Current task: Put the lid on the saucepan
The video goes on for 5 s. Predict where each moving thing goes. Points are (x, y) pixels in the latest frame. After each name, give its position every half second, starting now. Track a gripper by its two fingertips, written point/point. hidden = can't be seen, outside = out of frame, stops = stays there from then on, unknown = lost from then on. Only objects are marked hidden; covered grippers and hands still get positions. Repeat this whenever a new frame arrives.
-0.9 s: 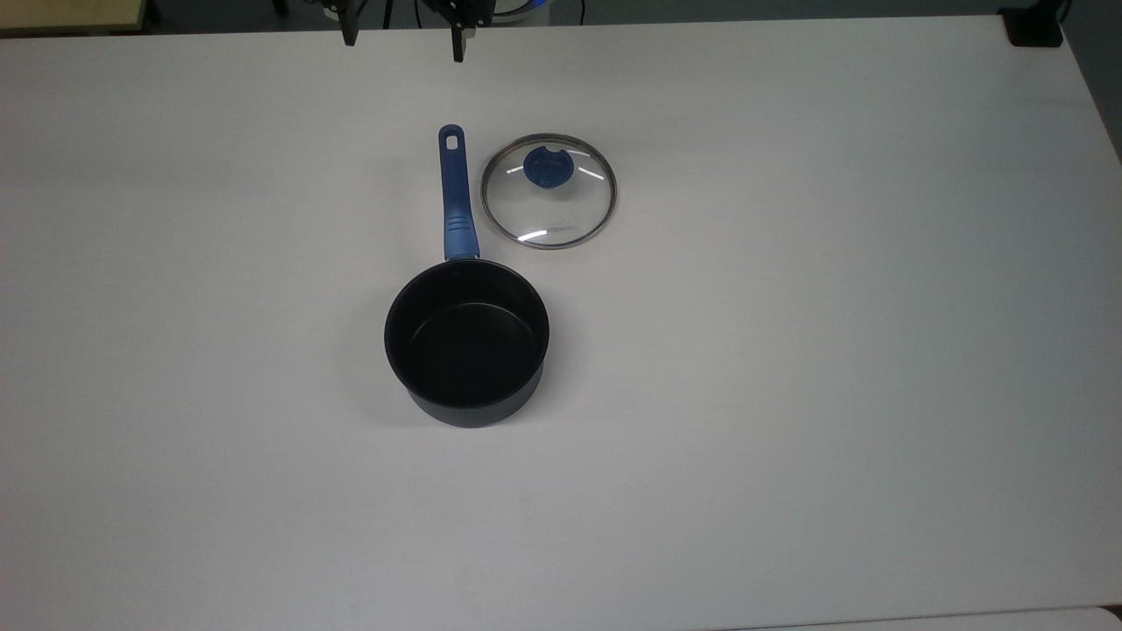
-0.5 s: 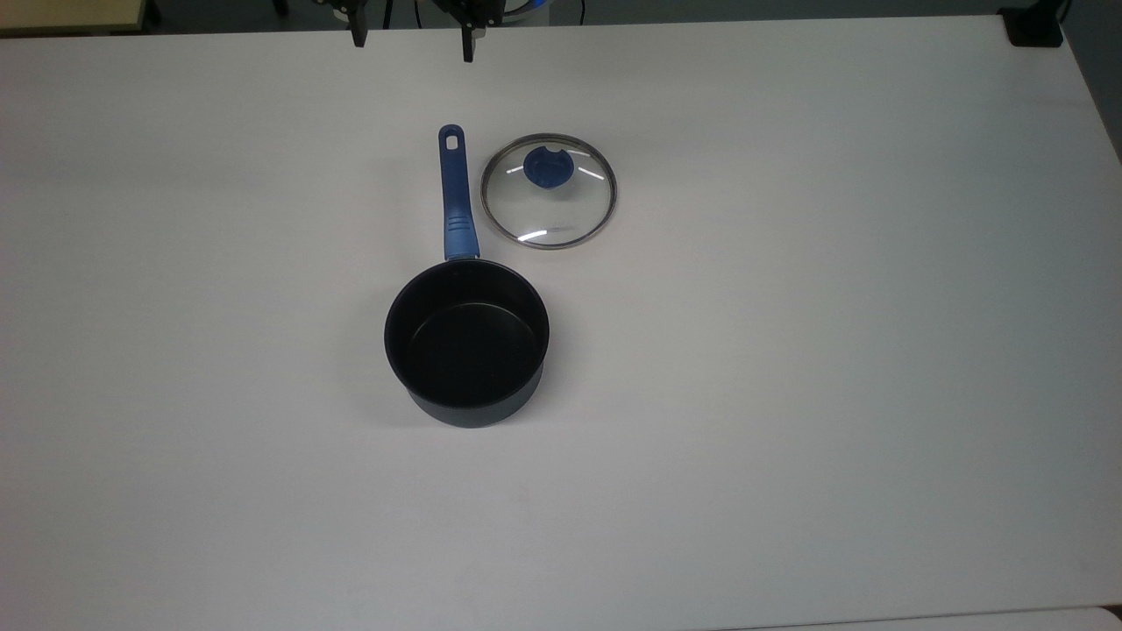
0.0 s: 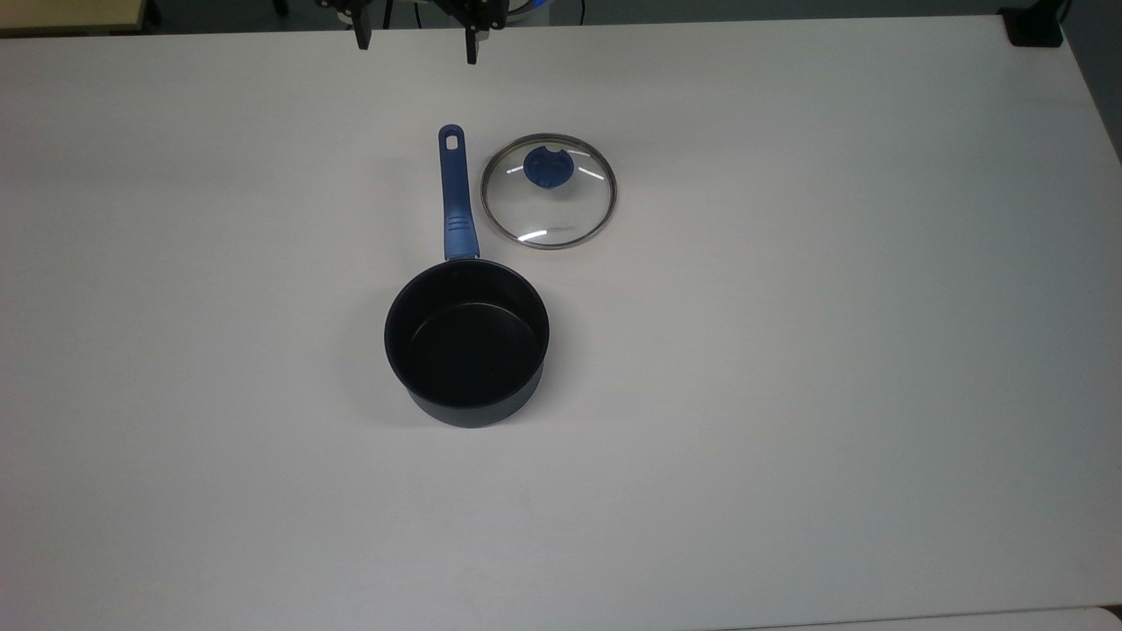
glass lid with blue knob: (549, 189) (549, 189) (549, 189) (549, 189) (549, 189) (549, 189) (554, 188) (614, 151) (546, 178) (488, 247) (468, 330)
gripper: (371, 42)/(467, 52) (377, 38)/(470, 26) (440, 72)/(518, 60) (508, 138)/(579, 141) (527, 165)/(595, 171) (528, 175)/(589, 181) (533, 179)/(581, 183) (594, 137)/(645, 136) (546, 115)/(608, 120) (440, 230)/(500, 243) (441, 304)/(496, 323)

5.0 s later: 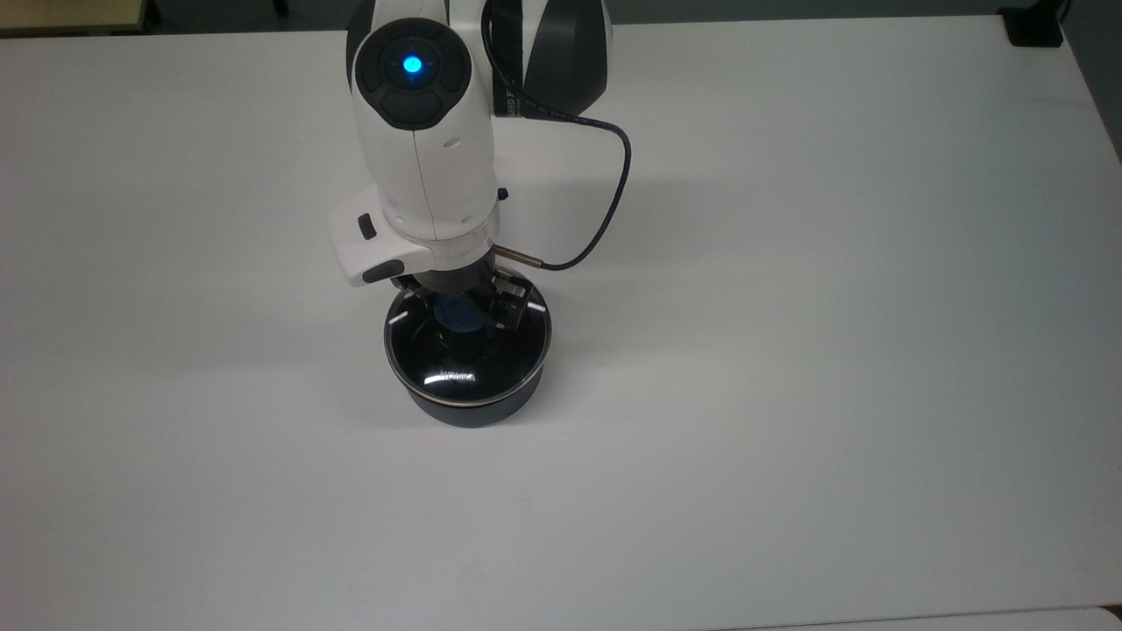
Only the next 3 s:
gripper: (441, 306)/(495, 325) (443, 312)/(497, 332) (443, 308)/(516, 334) (414, 238)/(496, 268) (382, 50)/(471, 77) outside unknown

